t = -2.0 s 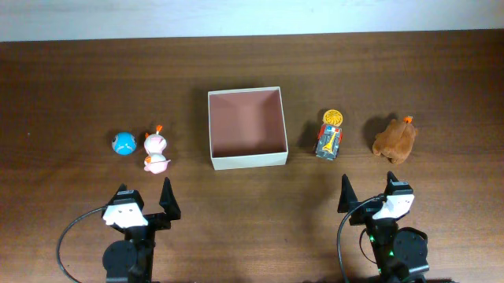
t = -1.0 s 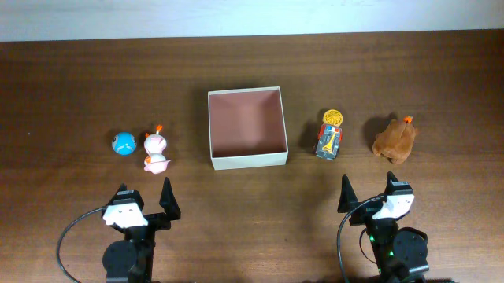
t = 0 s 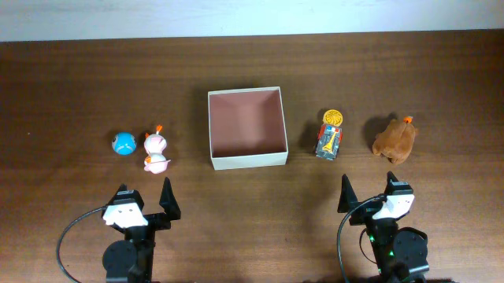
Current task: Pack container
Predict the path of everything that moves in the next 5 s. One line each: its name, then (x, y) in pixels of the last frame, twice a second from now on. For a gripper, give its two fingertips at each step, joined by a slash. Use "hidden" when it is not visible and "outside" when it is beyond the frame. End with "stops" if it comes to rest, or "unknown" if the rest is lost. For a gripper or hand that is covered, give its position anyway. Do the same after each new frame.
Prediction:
grey and red toy truck: (328, 142) (328, 142) (328, 142) (328, 142) (328, 142) (328, 142) (328, 142) (328, 142) (328, 142) (329, 142) (318, 131)
robot's right gripper: (347, 176)/(386, 174) (347, 176)/(386, 174) (347, 176)/(386, 173) (342, 182)/(381, 177) (333, 138)/(375, 132) (307, 126)/(341, 125) (315, 128)/(349, 136) (316, 137)/(344, 145) (319, 138)/(338, 144) (320, 139)/(337, 144) (317, 123)/(336, 126)

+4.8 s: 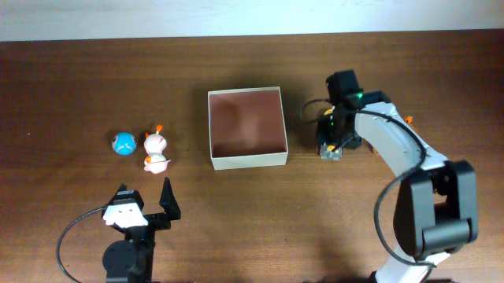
grey and red toy truck: (331, 142) (300, 115) (261, 112) (227, 121) (226, 120) stops
robot's right gripper: (321, 140)/(339, 143) (294, 107)/(309, 108) (239, 115)/(254, 112) (217, 124)/(233, 122) (215, 118)/(231, 116) (212, 118)/(237, 115) (214, 115)/(239, 110) (234, 109)/(248, 107) (240, 113)/(254, 111) (233, 113)/(246, 111) (234, 119)/(249, 116)

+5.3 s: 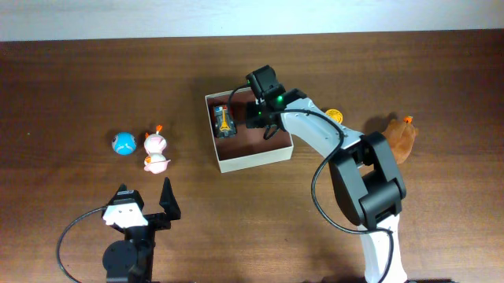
robot's right gripper: (250, 118)/(265, 117) (258, 121)/(273, 124) (249, 140)/(268, 139) (235, 157)/(254, 153) (219, 141)/(238, 139) (214, 135)/(233, 136) (196, 138)/(216, 140) (189, 129)/(208, 133) (208, 111)/(233, 113) (320, 76)/(353, 84) (344, 71)/(379, 80)

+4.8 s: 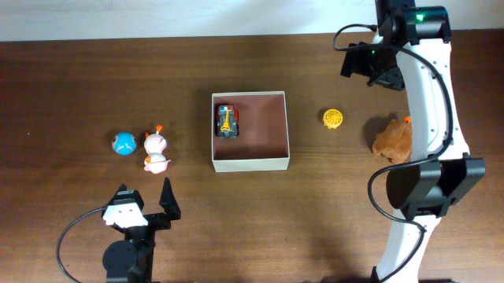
brown plush animal: (395, 141) (395, 141) (395, 141) (395, 141) (395, 141) (395, 141) (394, 140) (393, 139) (394, 119) (342, 88) (289, 89)
robot's right gripper: (346, 73)/(380, 83) (341, 77)/(376, 86) (338, 81)/(374, 90) (345, 82)/(382, 92) (392, 96)/(428, 113) (385, 113)/(420, 129) (382, 128)/(405, 139) (395, 135)/(395, 135) (400, 126)/(401, 126) (358, 74)/(359, 74) (276, 84)/(276, 84)

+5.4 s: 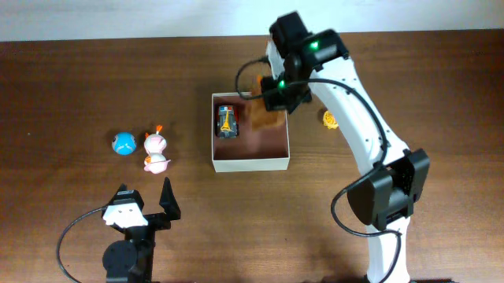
brown plush animal: (266, 107) (269, 123) (266, 130) (265, 134) (265, 134) hidden hidden hidden (268, 123) stops
robot's right gripper: (270, 106)/(271, 106) (272, 118)/(273, 118) (262, 122)/(281, 120) (254, 125)/(274, 122) (253, 150)/(254, 150) (256, 155)/(257, 155) (260, 146)/(261, 145) (261, 145)/(263, 144) (252, 115)/(265, 111) (332, 90)/(356, 91) (323, 113)/(347, 114)

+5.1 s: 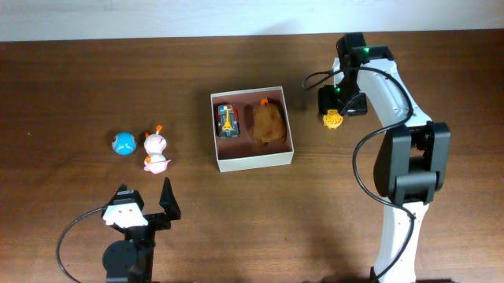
yellow lattice wheel: (332, 119) (332, 119) (334, 121) (335, 116) (288, 108) (248, 107) (247, 120) stops
robot's left gripper: (126, 184)/(166, 179) (126, 184)/(166, 179) (126, 184)/(166, 179) (126, 184)/(166, 179) (126, 184)/(166, 179) (126, 184)/(166, 179) (126, 184)/(166, 179) (126, 184)/(166, 179) (126, 184)/(166, 179) (126, 184)/(166, 179) (112, 182)/(156, 174)
robot's right gripper: (322, 114)/(346, 114) (319, 120)/(342, 121) (325, 122)/(340, 122) (328, 124)/(343, 124) (286, 98)/(300, 96) (232, 109)/(247, 103) (232, 115)/(253, 107) (234, 114)/(258, 106) (330, 52)/(372, 56) (379, 85)/(416, 97) (385, 102)/(421, 116)

